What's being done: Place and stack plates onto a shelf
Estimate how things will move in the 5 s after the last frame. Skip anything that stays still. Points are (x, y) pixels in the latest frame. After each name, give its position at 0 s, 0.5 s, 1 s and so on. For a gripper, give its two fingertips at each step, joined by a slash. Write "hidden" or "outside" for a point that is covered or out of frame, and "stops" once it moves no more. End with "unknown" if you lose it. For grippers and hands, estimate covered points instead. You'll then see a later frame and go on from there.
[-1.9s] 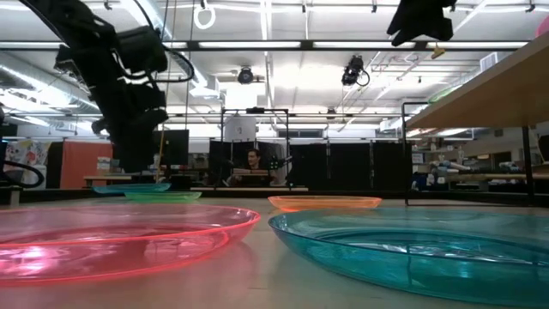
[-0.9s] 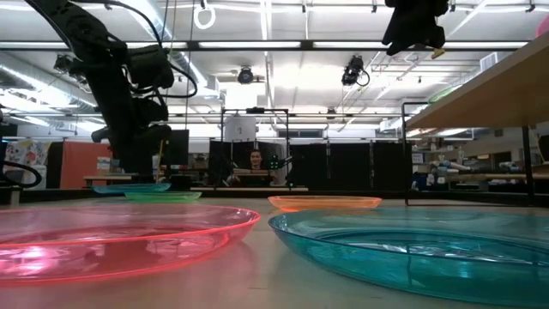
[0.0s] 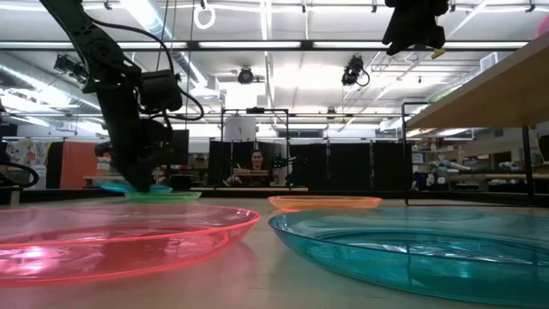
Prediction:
translucent blue plate: (133, 187) (123, 187) (135, 179) (148, 171) (180, 145) (210, 110) (215, 93) (216, 93) (217, 92) stops
translucent green plate: (163, 197) (159, 188) (165, 192) (172, 195) stops
robot's left gripper: (143, 189)/(147, 191) (145, 189)/(146, 189) (150, 175)/(150, 175) (163, 154)/(163, 154) (188, 126)/(188, 126) (204, 92)/(204, 92) (204, 88)/(204, 88) (201, 94)/(201, 95) stops
robot's right gripper: (385, 45)/(389, 54) (385, 45)/(389, 54) (385, 45)/(389, 54) (385, 45)/(389, 55) (374, 37)/(378, 47) (334, 21)/(341, 34) (287, 44)/(294, 57) (257, 64)/(264, 77) (256, 67)/(262, 79) (256, 68)/(263, 80) (259, 75)/(265, 85)

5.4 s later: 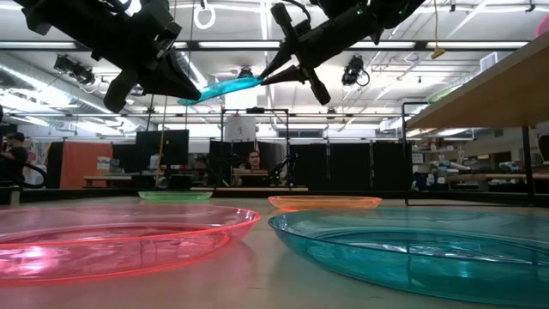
translucent blue plate: (220, 89) (223, 82) (230, 81) (239, 81) (255, 76) (325, 27) (421, 22) (470, 46) (466, 71) (458, 94) (458, 93)
robot's right gripper: (261, 78)/(263, 82) (263, 80)/(263, 81) (264, 82)/(264, 82) (273, 91)/(273, 91) (290, 84)/(290, 84) (359, 42)/(359, 42) (468, 32)/(468, 33) (511, 48)/(511, 48) (524, 69)/(525, 69) (519, 80)/(521, 80) (517, 80)/(521, 81)

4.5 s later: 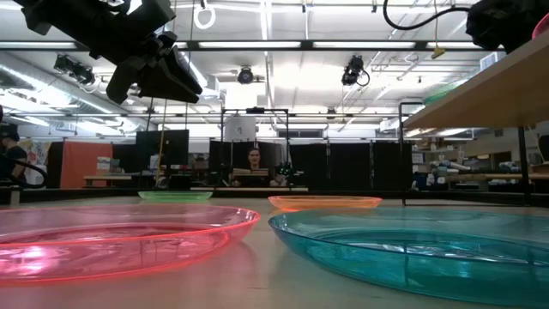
robot's left gripper: (202, 91)/(199, 99) (202, 91)/(199, 99) (202, 91)/(199, 99) (202, 91)/(199, 99) (202, 97)/(202, 102) (187, 125)/(188, 129) (179, 146)/(181, 150) (167, 182)/(168, 188) (175, 192)/(177, 199) (175, 195)/(177, 201) (178, 195)/(179, 199)

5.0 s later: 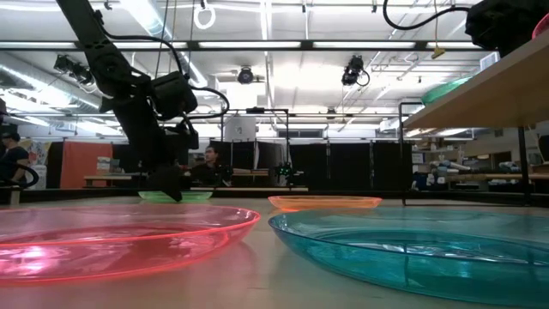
translucent green plate: (175, 197) (177, 196) (179, 195) (181, 195) (219, 158) (258, 121) (289, 90) (294, 82) (300, 74) (304, 69) (305, 66)
robot's left gripper: (178, 195)/(179, 199) (178, 196)/(178, 197) (179, 196)/(179, 196) (187, 193)/(187, 194) (227, 162)/(227, 162) (268, 106)/(268, 106) (274, 90)/(274, 90) (281, 78)/(281, 79) (282, 77)/(282, 78) (284, 75)/(284, 76) (285, 71)/(283, 79)
robot's right gripper: (510, 79)/(524, 84) (509, 79)/(524, 84) (475, 69)/(488, 77) (399, 36)/(407, 50) (362, 56)/(371, 68) (351, 74)/(361, 85) (336, 63)/(344, 75) (336, 63)/(344, 75) (337, 60)/(344, 72) (340, 64)/(341, 66) (340, 65)/(340, 65)

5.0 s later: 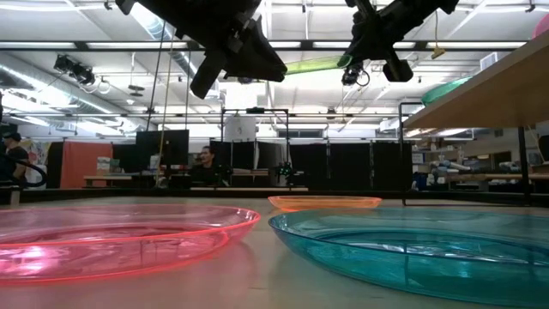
translucent green plate: (305, 66) (312, 68) (333, 49) hidden hidden hidden hidden hidden hidden hidden hidden
robot's left gripper: (285, 71)/(283, 79) (290, 61)/(286, 75) (290, 58)/(286, 70) (279, 77)/(274, 87) (278, 78)/(273, 88) (278, 78)/(273, 88) (278, 78)/(273, 88) (278, 78)/(273, 88) (278, 78)/(273, 88) (278, 78)/(273, 89) (270, 78)/(270, 86)
robot's right gripper: (340, 65)/(340, 65) (342, 70)/(342, 70) (349, 73)/(349, 73) (436, 28)/(436, 29) outside outside outside outside outside outside outside

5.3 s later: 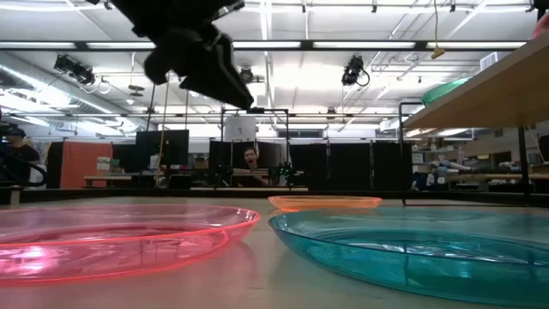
robot's left gripper: (253, 102)/(250, 108) (176, 149)/(163, 144) (13, 168)/outside outside outside outside outside outside outside outside outside
robot's right gripper: outside outside/(535, 20) outside outside outside outside outside outside outside outside outside

